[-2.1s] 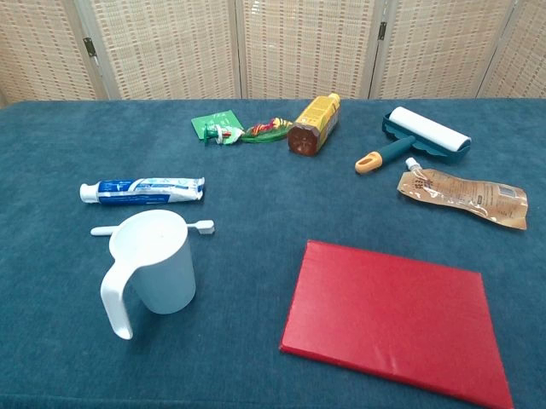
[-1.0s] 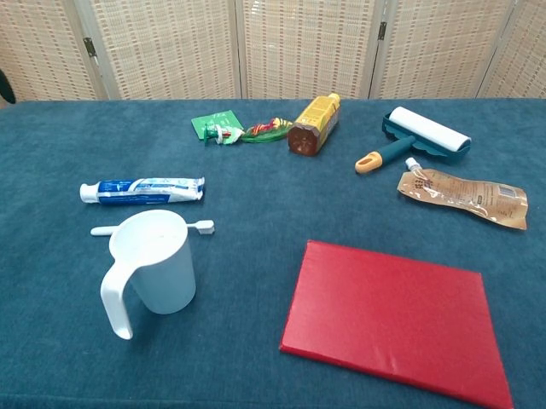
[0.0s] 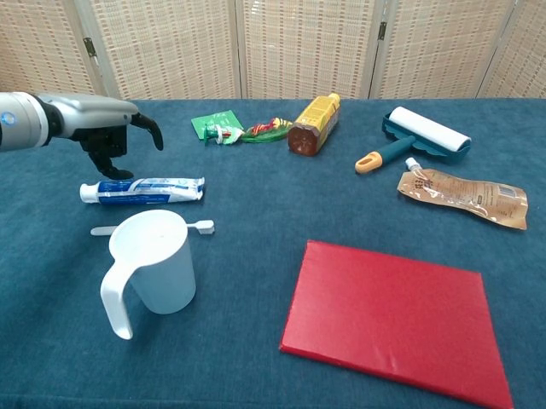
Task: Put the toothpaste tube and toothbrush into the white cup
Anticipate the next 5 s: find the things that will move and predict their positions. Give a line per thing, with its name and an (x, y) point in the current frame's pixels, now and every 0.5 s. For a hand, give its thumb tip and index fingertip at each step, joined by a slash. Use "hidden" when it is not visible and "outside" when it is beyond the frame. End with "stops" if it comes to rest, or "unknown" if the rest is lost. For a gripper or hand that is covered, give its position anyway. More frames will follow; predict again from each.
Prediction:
blue and white toothpaste tube: (142, 191) (142, 191) (146, 194) (146, 194) (146, 188) (148, 155) (142, 107) (108, 76) (92, 99) (109, 152) (129, 199)
left robot hand: (131, 176)/(160, 148) (148, 200)/(173, 175) (154, 209)/(174, 187) (158, 206)/(173, 186) (162, 196)/(173, 176) (158, 152)/(161, 128) (126, 95)/(121, 61) (86, 57)/(105, 24) (67, 89)/(99, 60) (89, 146)/(121, 118) (112, 195)/(140, 166)

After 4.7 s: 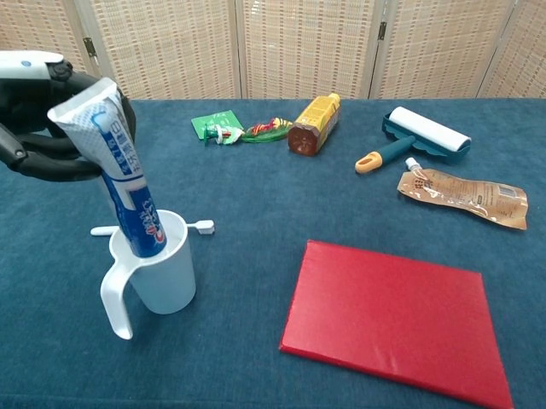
blue and white toothpaste tube: (120, 176) (136, 215) (140, 222) (133, 221) (127, 221) stops
white toothbrush: (153, 228) (153, 228) (153, 228) (153, 228) (153, 228) (153, 228) (153, 228) (153, 228) (153, 228) (151, 235) (148, 246)
left robot hand: (100, 170)/(131, 142) (120, 211)/(146, 182) (122, 225)/(152, 199) (103, 202)/(156, 154) (55, 94)/(100, 47) (71, 111)/(97, 83) (105, 171)/(127, 156) (135, 209)/(165, 194) (150, 226)/(179, 210) (141, 239)/(172, 220) (137, 243)/(168, 222)

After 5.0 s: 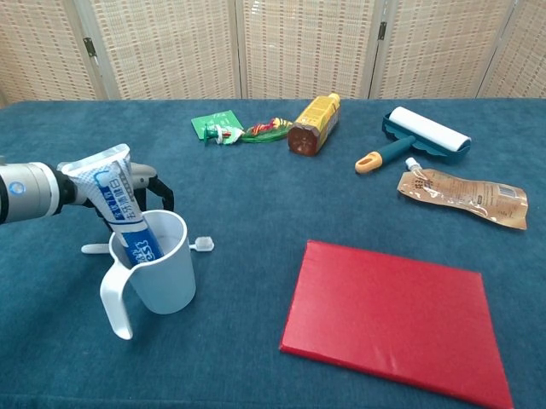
white toothbrush: (148, 246) (148, 245) (148, 245) (149, 244) (149, 243) (142, 216) (128, 181) (74, 121) (42, 72) (4, 17) (30, 35)
left robot hand: (137, 243)/(168, 222) (137, 249)/(165, 232) (142, 251)/(165, 237) (144, 249)/(161, 239) (144, 248)/(158, 239) (135, 221)/(147, 212) (120, 185)/(132, 175) (75, 127)/(73, 114) (42, 81)/(39, 66) (0, 26)/(0, 0) (29, 50)/(26, 15)

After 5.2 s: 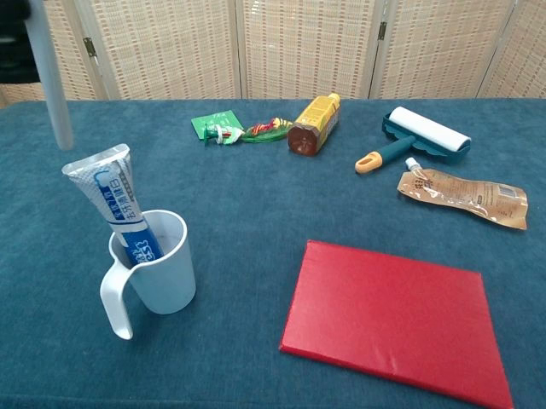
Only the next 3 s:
white toothbrush: (41, 43) (109, 79) (167, 125) (175, 138) (170, 149) (174, 229) (177, 231)
left robot hand: (41, 60)/(36, 21) (108, 101)/(115, 79) (161, 153)/(162, 130) (170, 162)/(170, 142) (163, 169)/(163, 152) (148, 164)/(179, 143) (87, 69)/(130, 38)

